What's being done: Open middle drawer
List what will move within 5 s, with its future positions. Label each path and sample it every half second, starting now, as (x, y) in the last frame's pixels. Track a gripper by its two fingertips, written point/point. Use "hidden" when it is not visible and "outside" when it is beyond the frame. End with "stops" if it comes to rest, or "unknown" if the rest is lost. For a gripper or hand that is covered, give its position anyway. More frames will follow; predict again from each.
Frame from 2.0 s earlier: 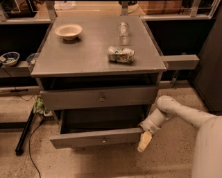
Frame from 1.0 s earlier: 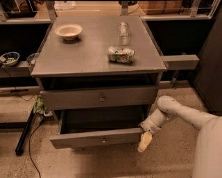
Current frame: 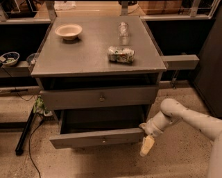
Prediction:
gripper: (139, 126)/(142, 155) (139, 127)/(143, 156) (138, 127)/(143, 157) (138, 127)/(143, 158) (138, 127)/(144, 158) (139, 127)/(144, 158) (138, 130)/(145, 162) (138, 133)/(146, 166) (139, 131)/(145, 168) (137, 129)/(143, 165) (134, 127)/(139, 161)

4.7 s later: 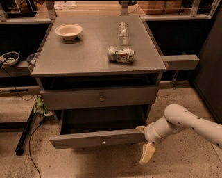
gripper: (136, 128)/(142, 164) (133, 127)/(138, 160) (130, 127)/(135, 158) (130, 125)/(134, 155) (130, 125)/(134, 154) (130, 126)/(133, 153) (129, 127)/(130, 147) (129, 128)/(129, 141) (129, 128)/(129, 140) (129, 129)/(129, 139) (129, 129)/(129, 137)

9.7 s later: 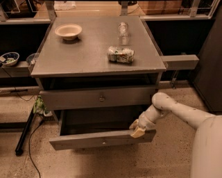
gripper: (130, 128)/(131, 135) (130, 128)/(131, 135) (130, 128)/(131, 135) (130, 128)/(132, 135) (130, 128)/(132, 135) (131, 128)/(133, 134) (131, 130)/(133, 134) (132, 130)/(134, 137) (132, 129)/(136, 145) (134, 120)/(140, 148) (137, 118)/(143, 147)

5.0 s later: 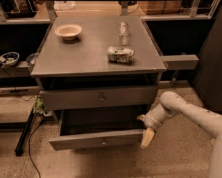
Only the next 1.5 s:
gripper: (137, 118)/(143, 147) (161, 115)/(162, 148) (197, 121)/(191, 155) outside

